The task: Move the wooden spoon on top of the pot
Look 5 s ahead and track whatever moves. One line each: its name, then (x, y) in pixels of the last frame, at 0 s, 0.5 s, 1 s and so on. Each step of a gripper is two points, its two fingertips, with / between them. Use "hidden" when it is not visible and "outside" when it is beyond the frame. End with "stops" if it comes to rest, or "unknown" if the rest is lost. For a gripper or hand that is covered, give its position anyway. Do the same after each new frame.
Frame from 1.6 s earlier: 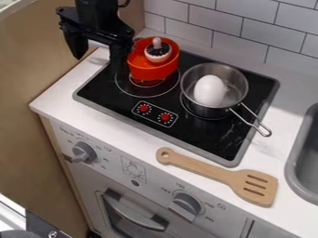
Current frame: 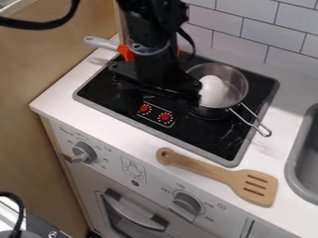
black robot gripper: (129, 105)/(179, 117) (140, 117)/(187, 127) (123, 122)/(173, 128) (98, 131)/(147, 116) (113, 133)/(153, 107) (135, 137)/(165, 106) (160, 150)/(183, 118) (174, 164)/(193, 131) (180, 172)/(196, 139) (180, 169)/(194, 138) (184, 171)/(198, 142)

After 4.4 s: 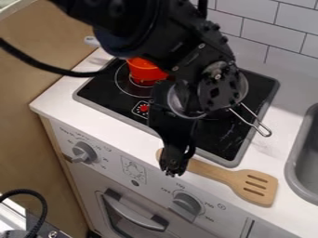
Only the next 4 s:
wooden slotted spoon: (224, 176) (224, 176) (227, 172) (227, 172) stops
black robot gripper: (179, 169)/(194, 137) (183, 171)/(197, 141) (195, 170)/(206, 146) (195, 170)/(206, 148) (196, 169)/(204, 151) (196, 168)/(203, 155) (196, 167)/(201, 158) (195, 168)/(200, 158) (194, 168)/(198, 158)

